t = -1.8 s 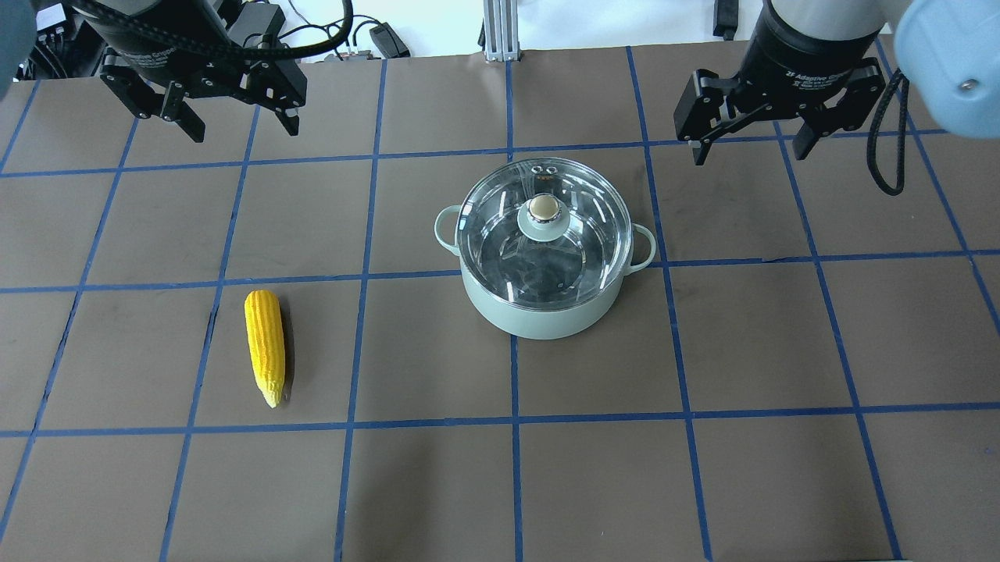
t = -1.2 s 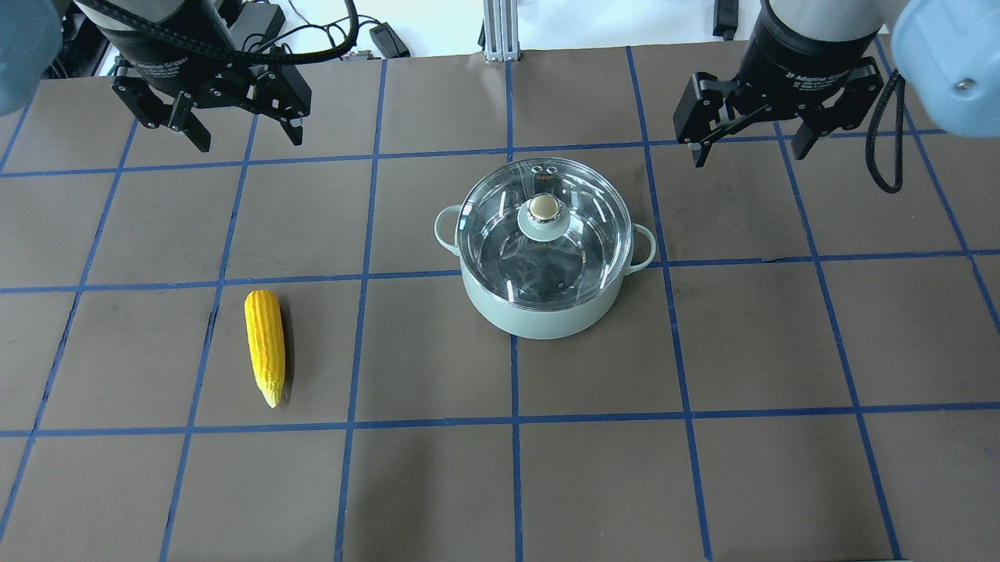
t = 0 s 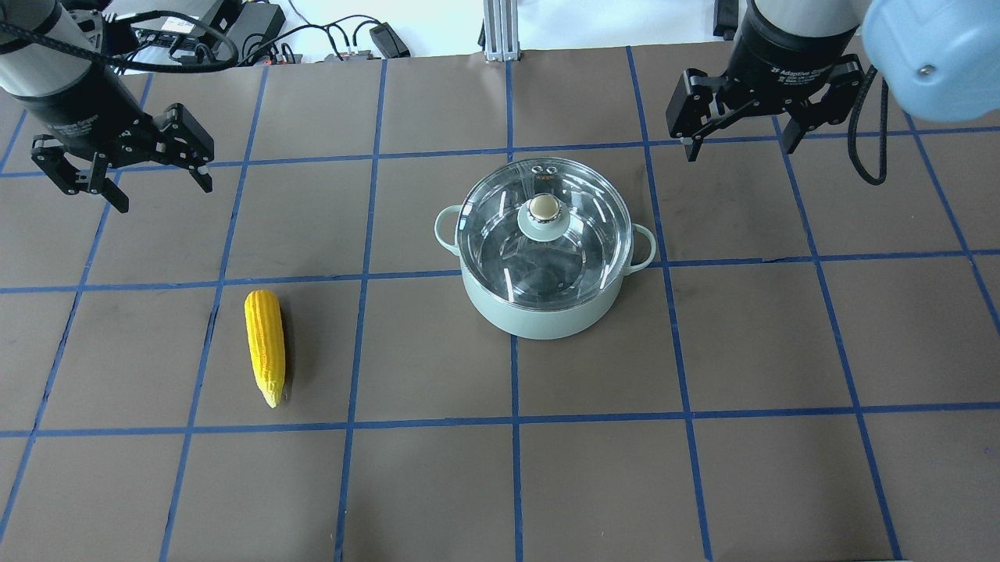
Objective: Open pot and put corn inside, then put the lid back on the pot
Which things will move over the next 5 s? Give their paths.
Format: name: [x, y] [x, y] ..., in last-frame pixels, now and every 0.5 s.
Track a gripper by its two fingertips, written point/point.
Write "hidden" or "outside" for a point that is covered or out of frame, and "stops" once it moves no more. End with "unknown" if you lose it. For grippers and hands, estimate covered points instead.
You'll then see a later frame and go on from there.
yellow corn cob: [266, 347] [266, 347] [266, 347] [266, 347] [266, 347] [270, 339] [273, 326] [268, 289] [264, 252] [260, 242] [258, 239]
glass pot lid with knob: [544, 233] [544, 233] [544, 233] [544, 233] [544, 233] [562, 217] [590, 202] [654, 197] [717, 192] [733, 190] [733, 190]
robot's left gripper: [131, 205]/[208, 187] [185, 273]/[250, 256] [238, 302]/[292, 282] [244, 321]/[298, 300] [243, 333]/[293, 315] [257, 335]/[283, 324] [263, 306]/[284, 298] [258, 247]/[280, 240] [253, 225]/[277, 219] stops
robot's right gripper: [690, 159]/[778, 153] [670, 132]/[754, 128] [527, 171]/[597, 172] [513, 209]/[576, 211] [518, 212]/[570, 214] [528, 208]/[563, 209] [578, 170]/[618, 171] [694, 159]/[739, 158] [711, 159]/[756, 157] stops

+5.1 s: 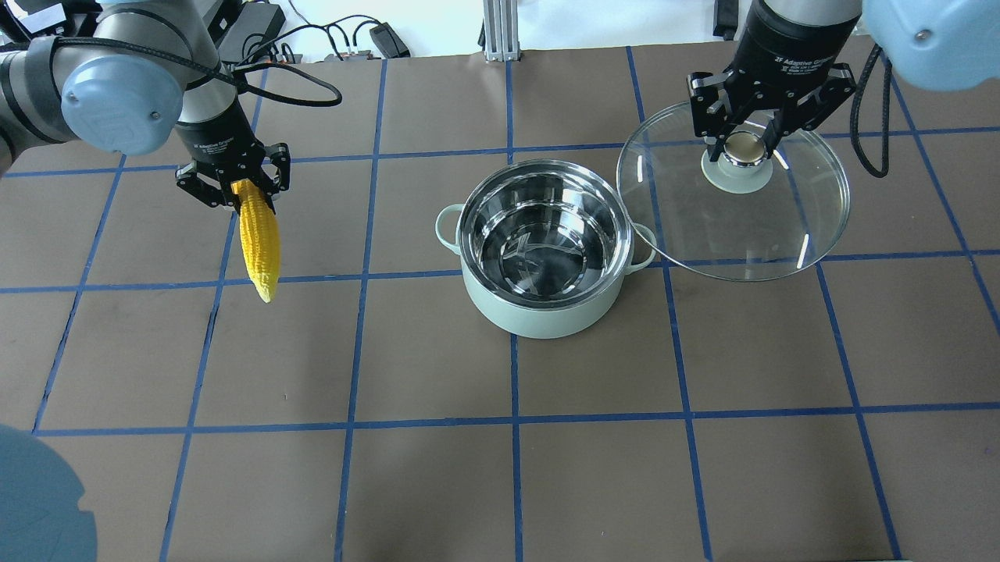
yellow corn cob: [258, 239] [303, 220] [401, 222] [488, 223] [516, 226] [529, 229] [536, 232] [542, 233] [552, 241] stops
glass pot lid with knob: [733, 190] [733, 189] [733, 189] [733, 189] [737, 188] [741, 187] [742, 186] [744, 186] [745, 187] [734, 184] [686, 182]
robot's left gripper: [248, 219]/[272, 213] [283, 196]/[307, 191] [387, 195]/[413, 190] [474, 198]/[499, 191] [502, 195]/[526, 189] [513, 203]/[536, 197] [518, 205]/[541, 199] [528, 209]/[551, 204] [514, 201]/[567, 189] [494, 184]/[557, 169] [427, 146]/[491, 126]
robot's right gripper: [712, 160]/[757, 158] [713, 159]/[758, 157] [711, 158]/[757, 156] [712, 158]/[757, 156] [715, 158]/[761, 156] [718, 158]/[764, 154] [719, 158]/[764, 154] [721, 156]/[767, 153] [722, 158]/[768, 155] [722, 159]/[767, 156] [680, 152]/[722, 150]

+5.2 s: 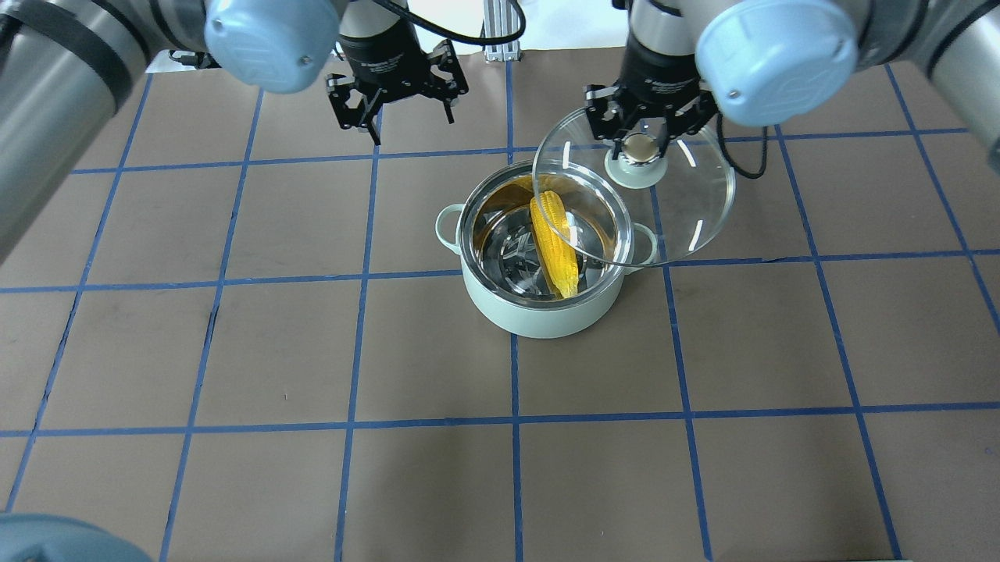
glass pot lid with knob: [634, 183] [560, 210] [553, 219] [546, 228] stops
robot's left gripper: [381, 140]/[447, 120] [280, 158]/[357, 140] [247, 179]/[327, 163] [237, 182]/[318, 165] stops
robot's right gripper: [621, 157]/[660, 156] [523, 190]/[559, 191] [520, 205]/[555, 205] [521, 212]/[556, 212] [522, 213]/[556, 212] [522, 212]/[556, 211] [521, 212]/[555, 210] [523, 211]/[557, 210] [518, 199]/[574, 196] [549, 154]/[627, 157] [719, 141]/[809, 141]

